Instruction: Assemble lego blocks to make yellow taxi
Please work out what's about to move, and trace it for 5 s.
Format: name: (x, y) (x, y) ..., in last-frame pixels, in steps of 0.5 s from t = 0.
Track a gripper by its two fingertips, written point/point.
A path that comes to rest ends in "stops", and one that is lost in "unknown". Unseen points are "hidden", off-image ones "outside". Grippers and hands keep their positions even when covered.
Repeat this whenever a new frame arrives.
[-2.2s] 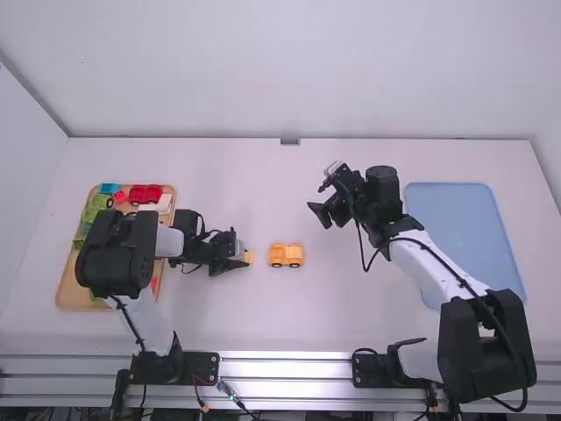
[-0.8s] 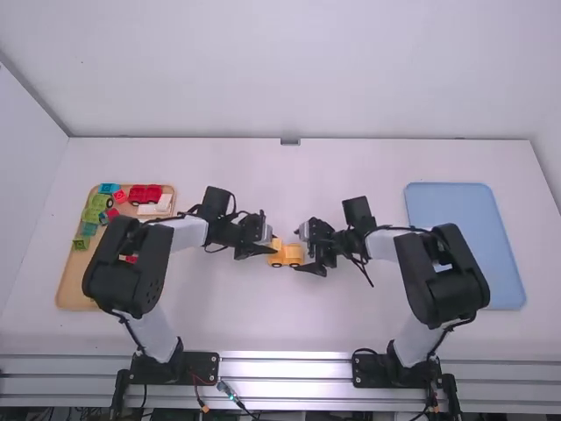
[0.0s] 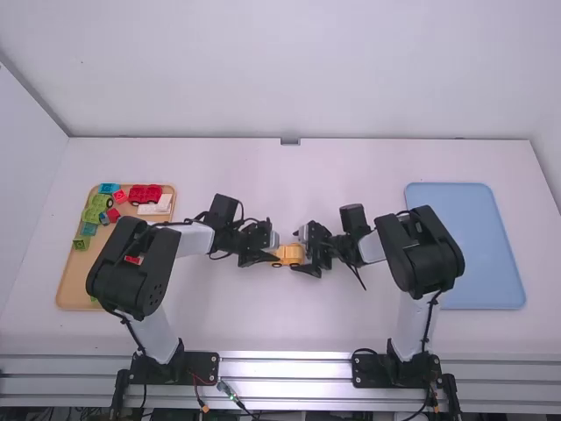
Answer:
robot's left gripper: (279, 249)/(279, 258) (279, 247)/(279, 257) (280, 249)/(280, 258) (280, 249)/(280, 258) (280, 249)/(280, 259) (281, 248)/(280, 259) (281, 247)/(280, 260) (282, 247)/(281, 256) (281, 235)/(281, 268) (278, 237)/(278, 245) (280, 250)/(280, 250)
robot's right gripper: (291, 267)/(293, 235) (290, 266)/(291, 239) (287, 265)/(288, 245) stops

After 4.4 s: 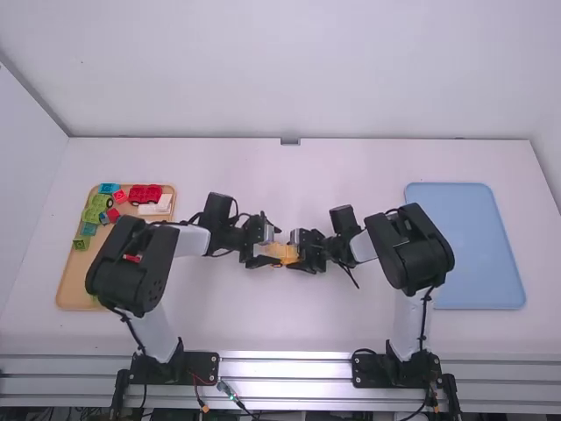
robot's left gripper: (281, 232)/(281, 259) (282, 247)/(282, 247) (283, 252)/(283, 252) (285, 250)/(285, 250) (275, 218)/(275, 218) (202, 178)/(223, 193) (178, 187)/(204, 184) (148, 230)/(175, 211) (119, 209)/(153, 200) (129, 211)/(148, 214) (138, 221)/(151, 225)
robot's right gripper: (287, 265)/(288, 246) (287, 265)/(287, 246) (287, 265)/(288, 246) (289, 263)/(290, 244) (286, 266)/(287, 246) (287, 268)/(289, 239) (310, 259)/(313, 231) (322, 219)/(337, 192) (314, 214)/(330, 186) stops

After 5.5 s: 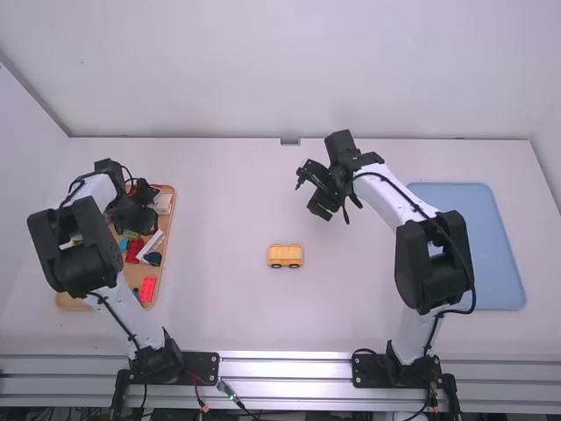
orange-yellow curved brick: (149, 232) hidden hidden hidden hidden (243, 234) (246, 251) (248, 256) stops
robot's left gripper: (143, 227)/(157, 231) (147, 232)/(158, 236) (145, 236)/(156, 241) (146, 232)/(155, 235) (145, 215)/(153, 218) (227, 223)/(229, 232) (240, 248)/(239, 257) (243, 253)/(242, 263) (241, 237)/(241, 270) (249, 224)/(245, 257) (246, 236)/(247, 269)
robot's right gripper: (313, 211)/(328, 183) (313, 211)/(328, 183) (313, 211)/(328, 183) (313, 211)/(328, 183) (312, 212)/(328, 184) (312, 217)/(327, 190) (318, 213)/(335, 188) (315, 213)/(331, 188) (315, 213)/(331, 188) (309, 215)/(320, 188) (307, 214)/(315, 185)

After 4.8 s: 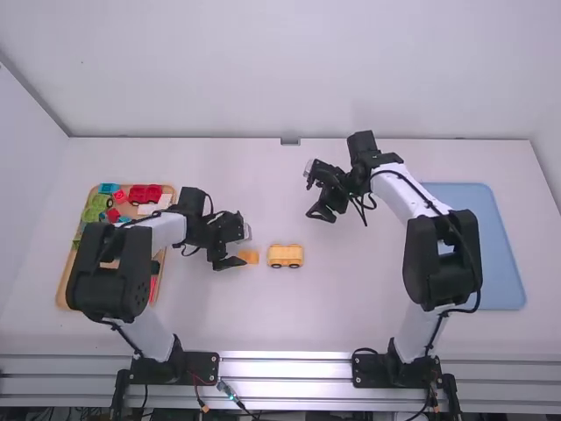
orange-yellow curved brick: (248, 257) (248, 257) (247, 257) (247, 256) (248, 255) (248, 253) (248, 250) (251, 250) (256, 248) (270, 246) (280, 246)
robot's left gripper: (243, 231)/(246, 263) (246, 230)/(247, 264) (247, 237)/(247, 270) (248, 245)/(248, 265) (249, 251)/(249, 260) (248, 249)/(249, 258) (248, 246)/(248, 256) (251, 245)/(251, 255) (257, 245)/(256, 255) (271, 244)/(270, 255) (282, 243)/(282, 254)
robot's right gripper: (307, 214)/(316, 186) (299, 226)/(304, 197) (290, 251)/(290, 221) (289, 254)/(291, 224) (288, 252)/(290, 222) (288, 263)/(288, 232) (286, 271)/(289, 238) (287, 272)/(288, 240) (288, 269)/(288, 243) (286, 268)/(286, 248) (285, 268)/(285, 248)

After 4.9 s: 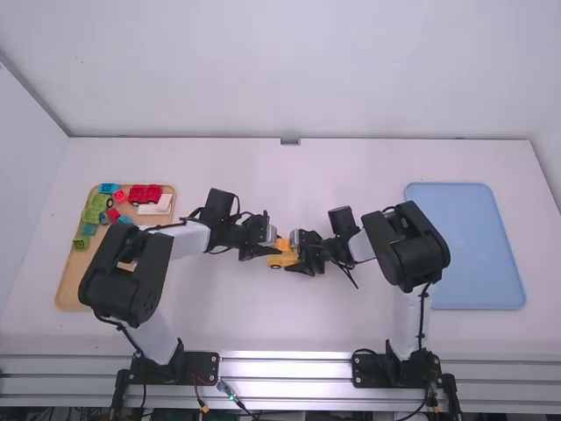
yellow wheeled car base: (285, 257) (285, 257) (285, 257) (288, 256) (289, 255) (289, 255) (289, 255) (288, 256) (286, 257) (286, 256) (300, 236)
small yellow brick: (285, 253) (285, 253) (285, 253) (288, 253) (289, 253) (289, 253) (289, 253) hidden hidden (286, 254) (300, 234)
orange-yellow curved brick: (280, 245) (281, 249) (282, 252) (288, 251) (290, 251) (290, 251) (290, 251) (288, 251) (287, 251) (285, 250) (300, 229)
robot's left gripper: (282, 241)/(281, 251) (282, 249)/(282, 259) (284, 249)/(284, 259) (290, 249)/(289, 259) (290, 248)/(290, 258) (290, 247)/(291, 257) (290, 247)/(291, 257) (291, 249)/(291, 263) (286, 247)/(287, 261) (273, 234)/(274, 252) (218, 193)/(234, 220)
robot's right gripper: (285, 268)/(285, 248) (285, 268)/(285, 249) (285, 268)/(285, 249) (288, 267)/(288, 247) (288, 266)/(288, 247) (288, 266)/(288, 246) (288, 266)/(288, 246) (286, 268)/(286, 248) (286, 268)/(286, 248) (286, 267)/(286, 247) (288, 254)/(291, 238)

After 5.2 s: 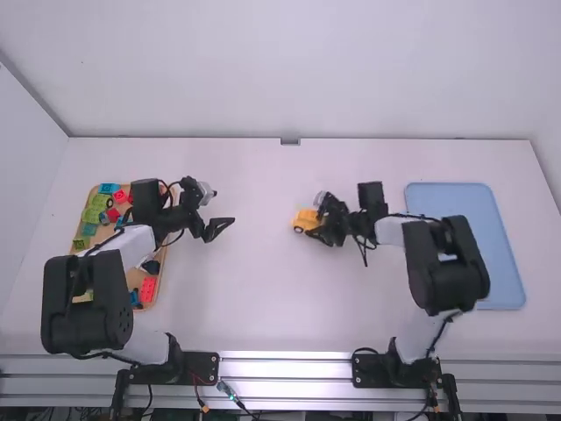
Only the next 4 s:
yellow wheeled car base: (309, 223) (410, 212) (450, 224) (450, 237) (450, 242) hidden hidden hidden (450, 242)
small yellow brick: (310, 220) (411, 210) (451, 219) hidden hidden hidden hidden hidden (451, 241)
orange-yellow curved brick: (310, 216) (414, 206) (455, 216) hidden hidden hidden hidden hidden (456, 239)
robot's left gripper: (218, 193)/(234, 219) (216, 185)/(233, 212) (208, 184)/(230, 203) (204, 185)/(229, 199) (217, 178)/(248, 194) (208, 163)/(243, 182) (171, 211)/(198, 214) (181, 245)/(193, 246) (184, 247)/(186, 247)
robot's right gripper: (305, 233)/(311, 217) (422, 199)/(443, 195) (438, 225)/(458, 227) (434, 231)/(468, 237) (426, 211)/(465, 213) (394, 181)/(438, 170) (392, 199)/(424, 194) (394, 233)/(408, 233) (395, 246)/(398, 246)

